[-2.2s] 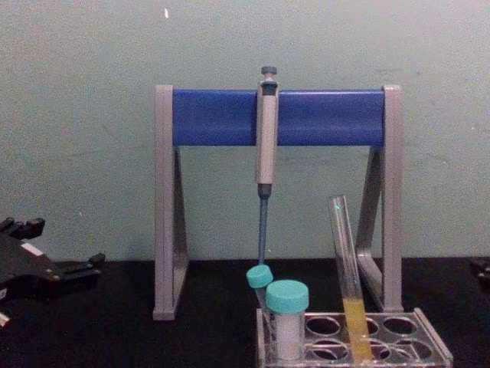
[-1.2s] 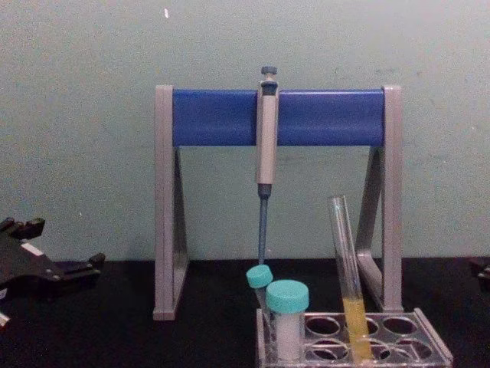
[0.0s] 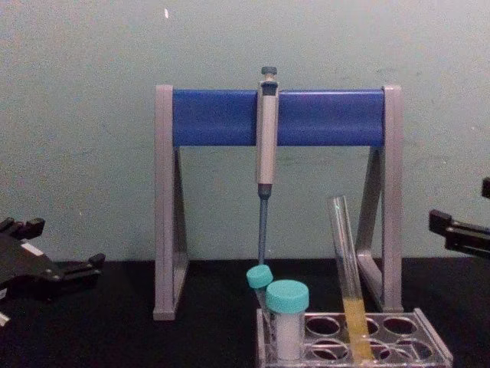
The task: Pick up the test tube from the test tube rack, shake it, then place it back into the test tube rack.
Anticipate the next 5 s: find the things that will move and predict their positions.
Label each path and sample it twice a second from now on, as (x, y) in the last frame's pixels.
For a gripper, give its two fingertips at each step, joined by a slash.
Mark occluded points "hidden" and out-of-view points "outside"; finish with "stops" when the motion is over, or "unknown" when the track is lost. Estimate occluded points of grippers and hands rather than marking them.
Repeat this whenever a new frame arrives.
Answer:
glass test tube with yellow liquid: (352, 290) (352, 290) (352, 290) (352, 290) (352, 290) (352, 290) (352, 290) (353, 289) (355, 276) (360, 250) (376, 190)
robot's right gripper: (433, 217)/(486, 183) (376, 229)/(419, 194) (344, 228)/(384, 206) (321, 245)/(362, 221) (313, 253)/(353, 230) (313, 252)/(354, 229) (320, 247)/(346, 232) (331, 242)/(340, 236) (331, 242)/(340, 236) (339, 204)/(348, 199) (367, 128)/(378, 123)

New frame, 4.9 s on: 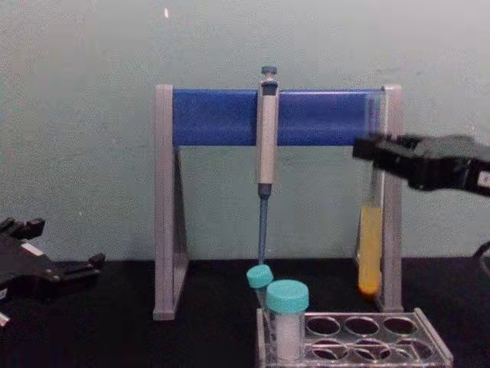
glass test tube with yellow liquid: (372, 195) (391, 169) (405, 188) (418, 208) (421, 194) (390, 173) (385, 185) (405, 202) (393, 185) (362, 186) (410, 206)
robot's right gripper: (359, 142)/(370, 137) (381, 121)/(392, 117) (357, 124)/(368, 119) (372, 149)/(380, 144) (413, 149)/(424, 142) (384, 122)/(395, 118) (362, 124)/(371, 122) (397, 154)/(406, 149) (382, 136)/(394, 130) (344, 132)/(354, 128) (392, 153)/(402, 147)

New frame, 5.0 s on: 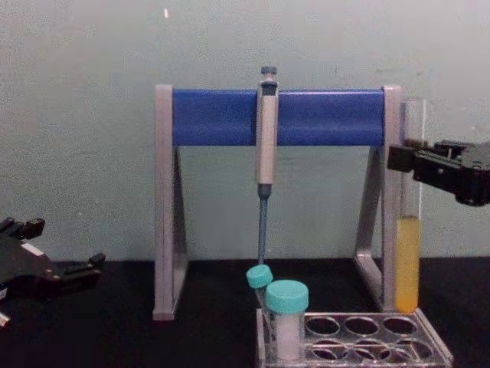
glass test tube with yellow liquid: (410, 206) (390, 179) (374, 177) (376, 194) (378, 210) (373, 223) (369, 236) (364, 249) (359, 267) (354, 282) (353, 288)
robot's right gripper: (392, 153)/(402, 147) (387, 128)/(398, 123) (360, 119)/(370, 117) (370, 139)/(379, 135) (368, 159)/(377, 154) (362, 172)/(371, 167) (357, 183)/(367, 178) (353, 199)/(362, 194) (345, 216)/(354, 211) (338, 235)/(347, 229) (336, 242)/(344, 235)

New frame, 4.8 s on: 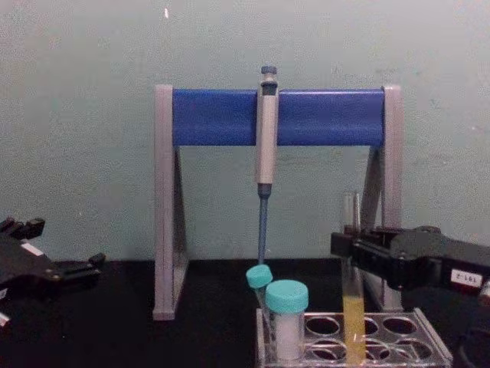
robot's right gripper: (336, 240)/(345, 233) (336, 243)/(345, 237) (336, 243)/(345, 237) (334, 244)/(346, 236) (323, 250)/(353, 230) (321, 253)/(358, 228) (325, 224)/(364, 201) (389, 150)/(443, 134) (419, 249)/(475, 235) (413, 271)/(467, 258) (413, 270)/(467, 257)

